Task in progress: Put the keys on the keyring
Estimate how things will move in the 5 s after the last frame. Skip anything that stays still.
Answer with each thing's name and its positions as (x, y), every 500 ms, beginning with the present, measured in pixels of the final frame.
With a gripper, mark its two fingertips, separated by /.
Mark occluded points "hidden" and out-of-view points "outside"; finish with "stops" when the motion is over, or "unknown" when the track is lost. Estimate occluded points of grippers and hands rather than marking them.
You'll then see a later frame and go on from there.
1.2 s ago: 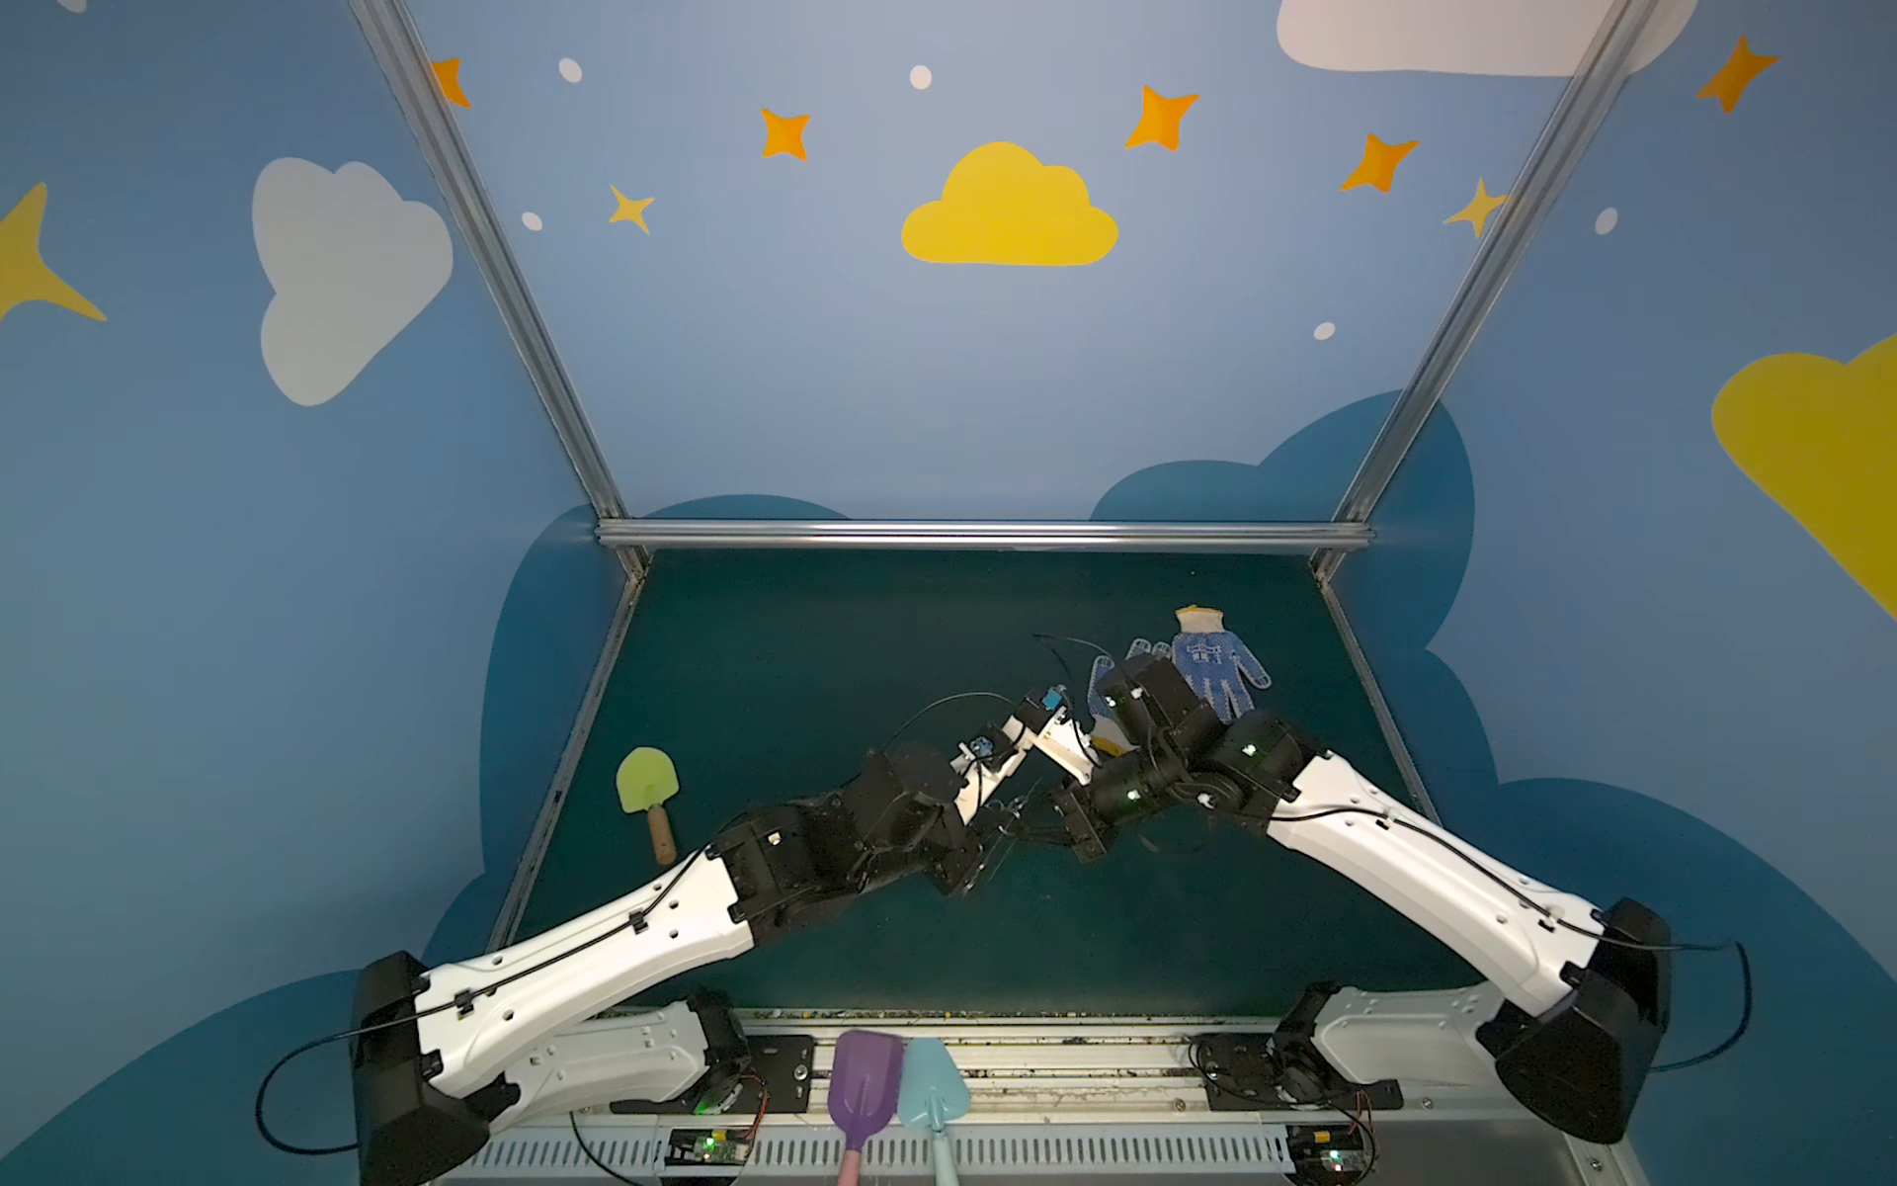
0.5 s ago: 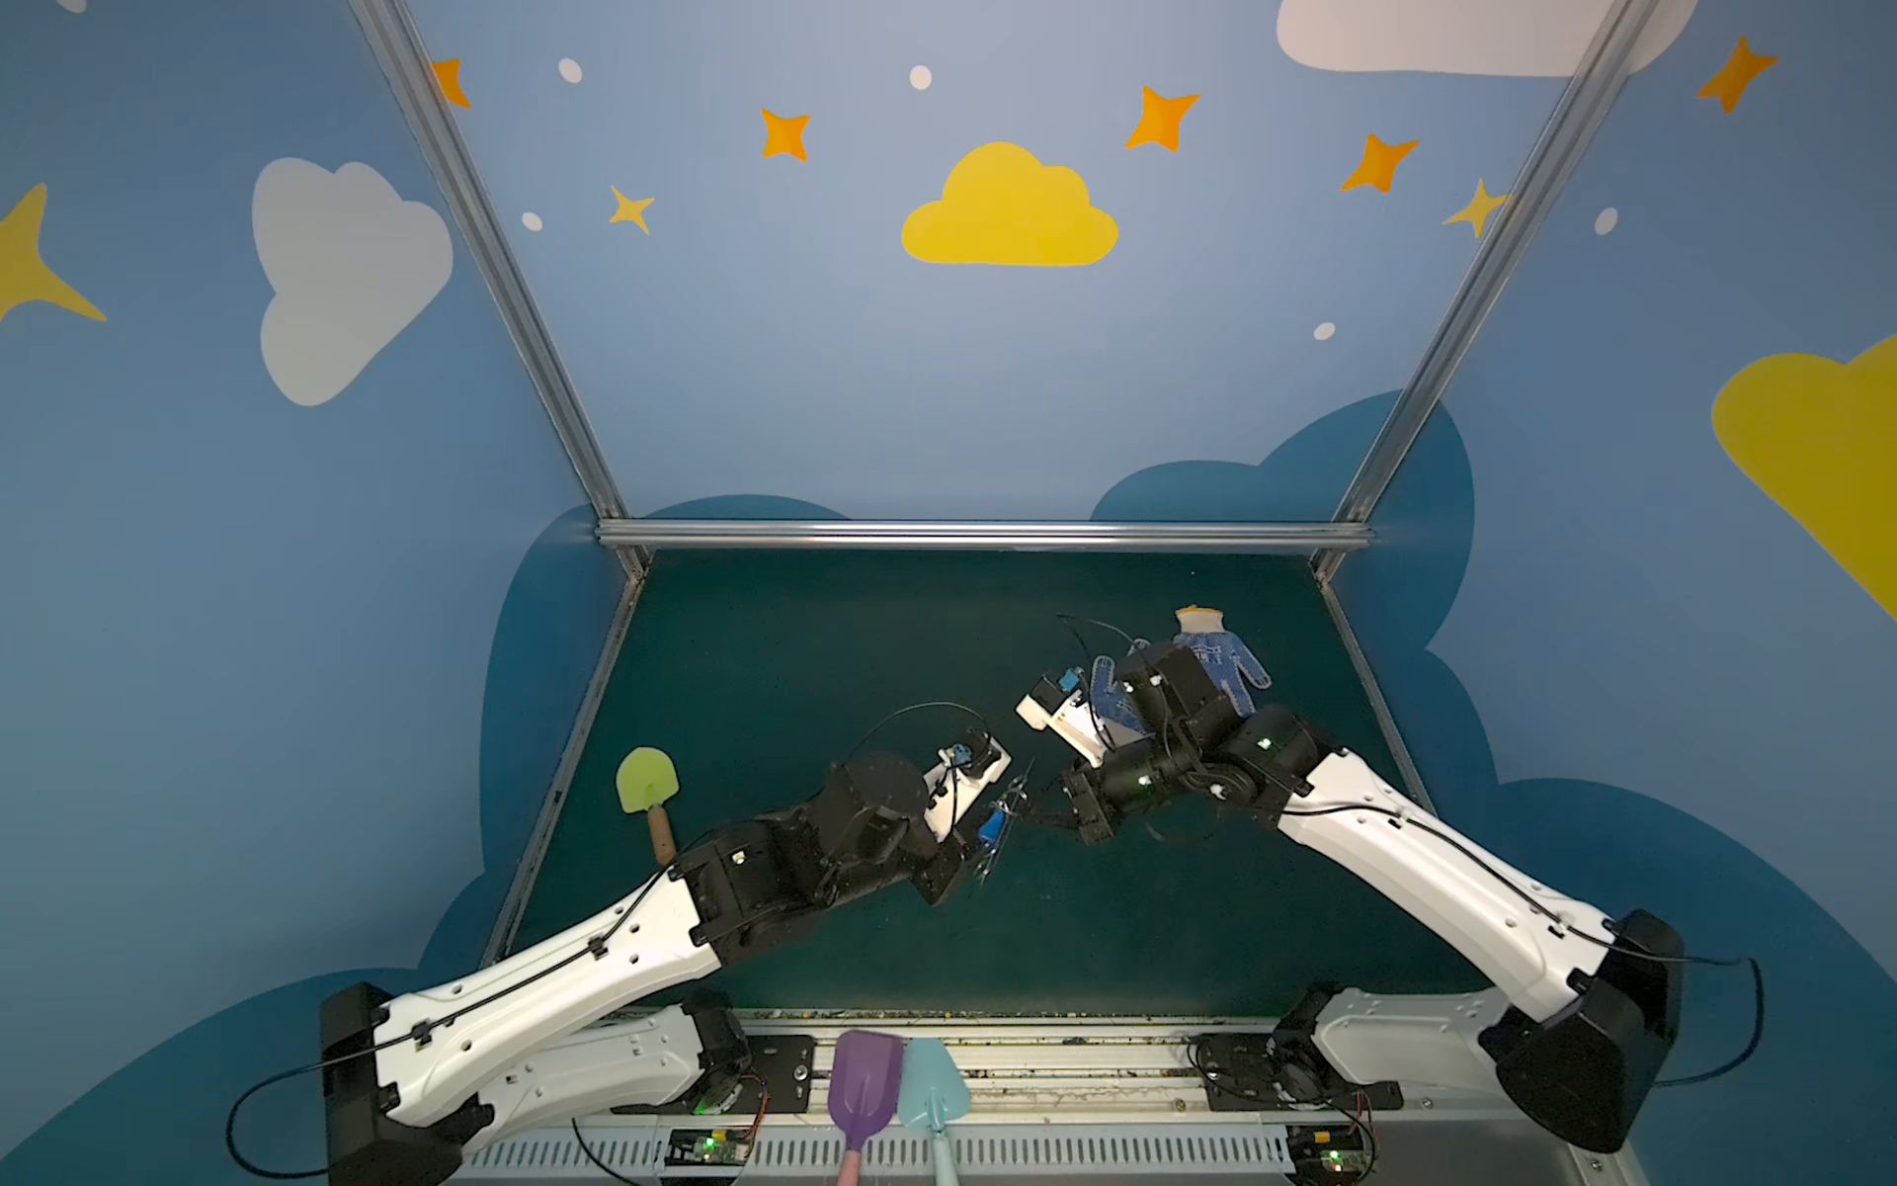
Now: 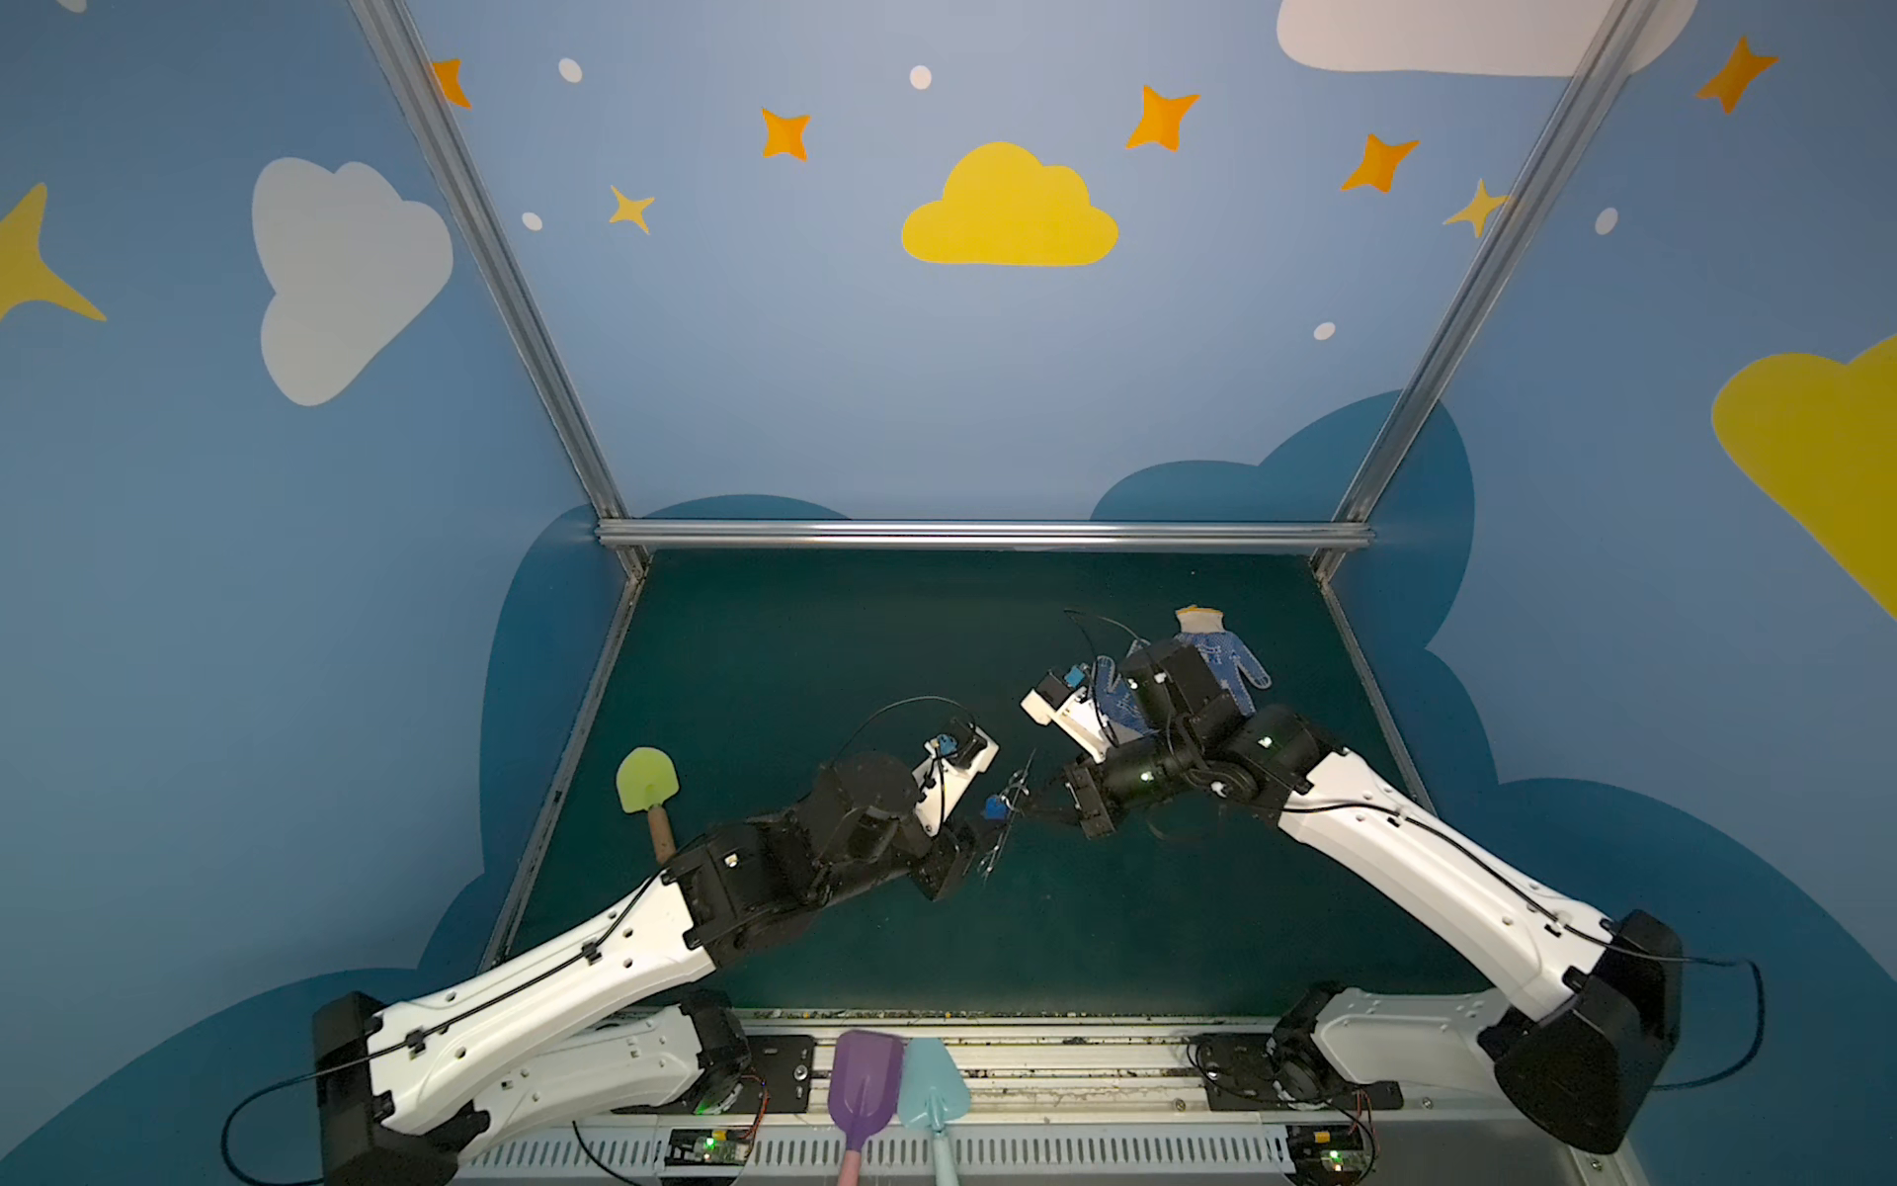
grey metal keyring plate: (1005, 821) (1008, 821) (1014, 836) (1002, 821) (1005, 821) (1011, 824) (1011, 823) (1008, 824) (1031, 815) (934, 789) (959, 816)
blue-headed key: (999, 806) hidden hidden (993, 827) (1008, 806) hidden hidden (1005, 830) (1029, 824) (934, 795) (959, 807)
left gripper: (987, 812)/(993, 821) (1008, 804)/(1014, 815) (1002, 804)/(1008, 815) (981, 804)/(987, 818) (999, 806)/(1005, 821) (1008, 798)/(1014, 812) (990, 793)/(994, 812) (978, 795)/(981, 815) (963, 809)/(960, 833) (916, 801)/(916, 824) (926, 796)/(924, 826)
right gripper: (1029, 795)/(1031, 809) (1026, 795)/(1029, 809) (1029, 798)/(1031, 812) (1026, 792)/(1029, 806) (1026, 792)/(1029, 806) (1029, 795)/(1031, 809) (1027, 795)/(1030, 809) (1026, 795)/(1029, 809) (1043, 798)/(1046, 809) (952, 756)/(957, 768) (987, 803)/(993, 815)

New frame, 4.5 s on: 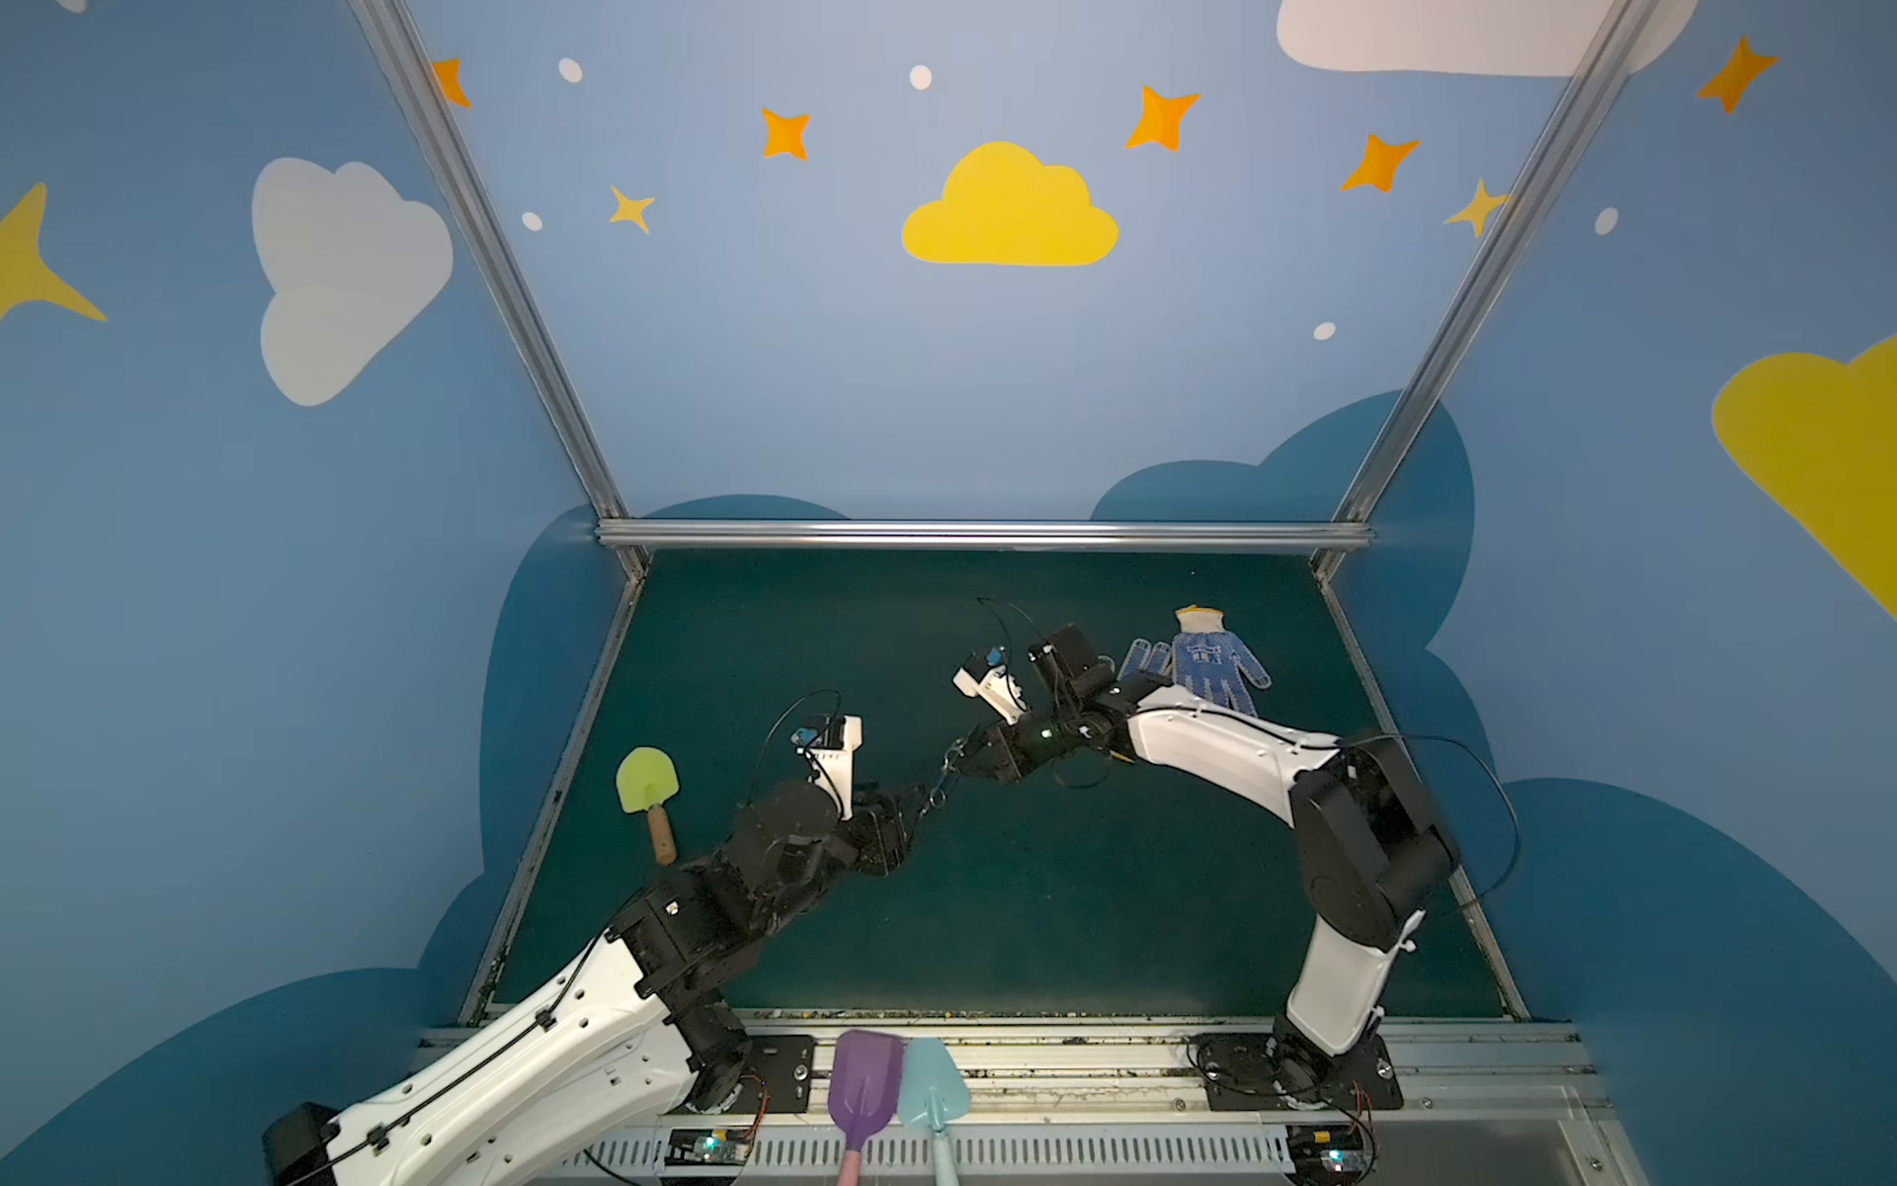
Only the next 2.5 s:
grey metal keyring plate: (934, 789) (959, 816) (976, 834) stops
blue-headed key: (934, 795) (959, 807) (976, 825) stops
left gripper: (916, 801)/(916, 824) (926, 796)/(924, 826) (936, 795)/(933, 827) (890, 747)/(898, 783) (805, 718)/(820, 749) (765, 744)/(783, 768)
right gripper: (952, 756)/(957, 768) (987, 803)/(993, 815) (1025, 823)/(1031, 842) (1115, 774)/(1118, 807) (1203, 741)/(1199, 771) (1215, 762)/(1206, 786)

